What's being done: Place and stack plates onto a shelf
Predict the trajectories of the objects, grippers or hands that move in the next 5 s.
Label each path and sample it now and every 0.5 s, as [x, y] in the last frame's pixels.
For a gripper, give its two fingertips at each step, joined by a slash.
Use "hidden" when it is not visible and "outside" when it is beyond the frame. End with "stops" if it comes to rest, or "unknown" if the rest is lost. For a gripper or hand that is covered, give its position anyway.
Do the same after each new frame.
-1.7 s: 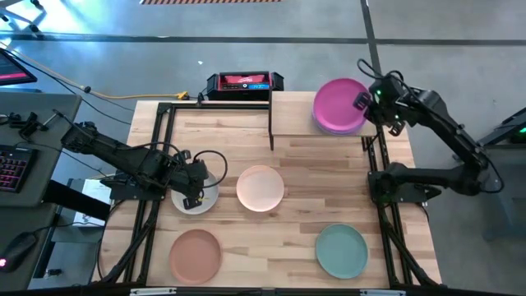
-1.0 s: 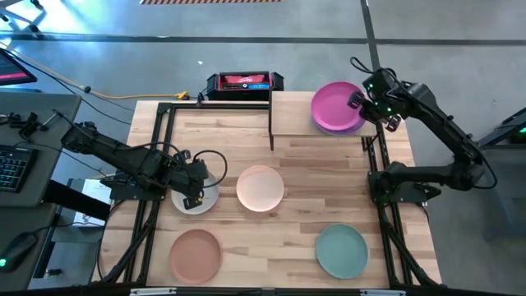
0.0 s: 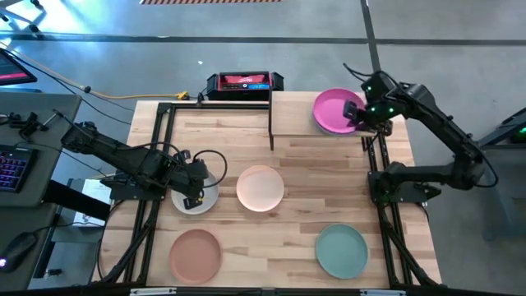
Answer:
robot's left gripper: [201, 177]/[203, 185] [201, 177]/[203, 185] [201, 177]/[203, 185] [201, 177]/[203, 185] [201, 177]/[204, 184] [201, 177]/[204, 184] [206, 179]/[208, 186] [217, 186]/[219, 193] [217, 188]/[220, 195] [214, 193]/[219, 199] [214, 193]/[219, 198]
robot's right gripper: [347, 126]/[353, 129] [315, 123]/[320, 124] [307, 124]/[313, 125] [313, 124]/[319, 124] [316, 123]/[323, 123] [314, 126]/[320, 127] [299, 155]/[304, 154] [295, 180]/[301, 178] [284, 187]/[290, 185] [283, 185]/[288, 183] [280, 181]/[285, 179]

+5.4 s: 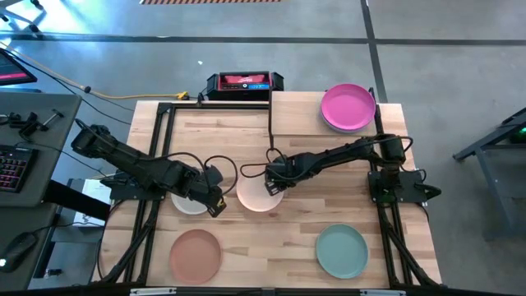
pale pink plate: [261, 188] [261, 188] [263, 192] [266, 197] [268, 199] [269, 198] [270, 195] [280, 163] [290, 127] [297, 105] [297, 108]
robot's right gripper: [280, 182]/[285, 180] [280, 183]/[284, 181] [282, 182]/[282, 182] [283, 185]/[283, 185] [284, 184]/[284, 184] [285, 182]/[285, 182] [287, 179]/[287, 179] [299, 154]/[299, 154] [314, 115]/[314, 115] [321, 98]/[321, 98] [317, 101]/[317, 101]

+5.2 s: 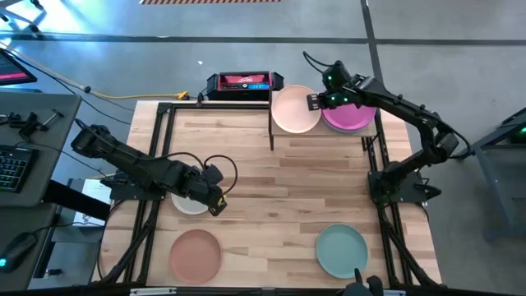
robot's left gripper: [216, 190]/[220, 196] [216, 190]/[220, 195] [216, 187]/[221, 193] [216, 187]/[221, 193] [216, 187]/[221, 193] [216, 187]/[221, 193] [216, 187]/[221, 193] [217, 186]/[221, 193] [218, 151]/[225, 153] [219, 156]/[226, 159] [219, 161]/[226, 164]

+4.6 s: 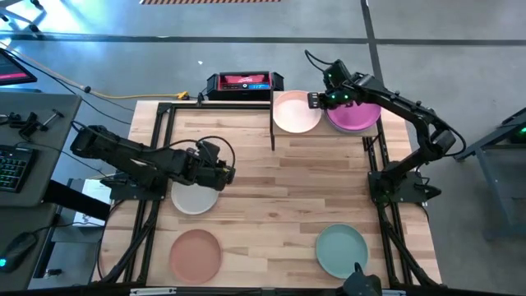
robot's left gripper: [219, 158]/[226, 161] [219, 161]/[226, 164] [219, 161]/[226, 164] [219, 161]/[226, 164] [219, 161]/[226, 164] [219, 159]/[226, 162] [219, 164]/[226, 167] [215, 193]/[221, 196] [211, 204]/[217, 208] [208, 206]/[214, 210] [208, 207]/[212, 209]
robot's right gripper: [318, 105]/[318, 105] [319, 106]/[319, 106] [322, 101]/[327, 101] [310, 106]/[313, 106] [302, 140]/[304, 138] [302, 169]/[303, 165] [307, 182]/[309, 178] stops

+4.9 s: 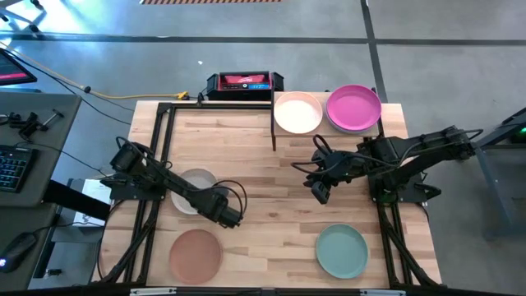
gray plate: [195, 192] [192, 195] [201, 194] [210, 185] [228, 169] [238, 166] [249, 163] [256, 161] stops
robot's left gripper: [208, 206]/[213, 210] [208, 211]/[208, 212] [212, 212]/[212, 212] [214, 207]/[214, 207] [220, 193]/[220, 193] [229, 181]/[228, 181] [237, 177]/[237, 177] stops
robot's right gripper: [304, 184]/[307, 179] [304, 183]/[307, 179] [304, 183]/[307, 178] [303, 174]/[306, 170] [302, 157]/[306, 154] [298, 145]/[302, 142] [290, 146]/[293, 143] [281, 150]/[285, 147] [279, 155]/[283, 152] [277, 155]/[281, 152] [278, 155]/[279, 154]

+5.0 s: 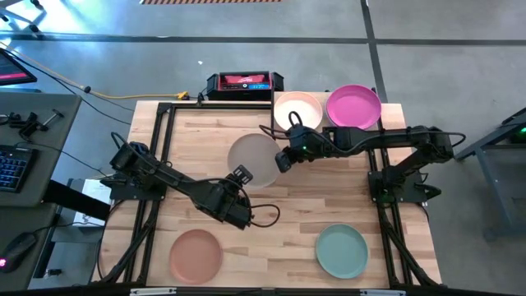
gray plate: [256, 161] [255, 161] [256, 162] [261, 157] [269, 143] [285, 115] [301, 94] [302, 77] [300, 66] [298, 91] [299, 106]
robot's left gripper: [237, 177]/[237, 177] [238, 178]/[237, 178] [237, 179]/[234, 184] [242, 178]/[241, 186] [234, 176]/[233, 184] [228, 176]/[230, 185] [229, 172]/[231, 181] [229, 165]/[232, 173] [231, 161]/[233, 169] stops
robot's right gripper: [278, 155]/[279, 154] [279, 153]/[279, 152] [279, 152]/[279, 152] [282, 146]/[283, 146] [290, 134]/[290, 134] [307, 110]/[307, 110] [323, 94]/[323, 94] [322, 74]/[322, 74] [322, 61]/[322, 61] [321, 84]/[321, 84] [318, 96]/[318, 96]

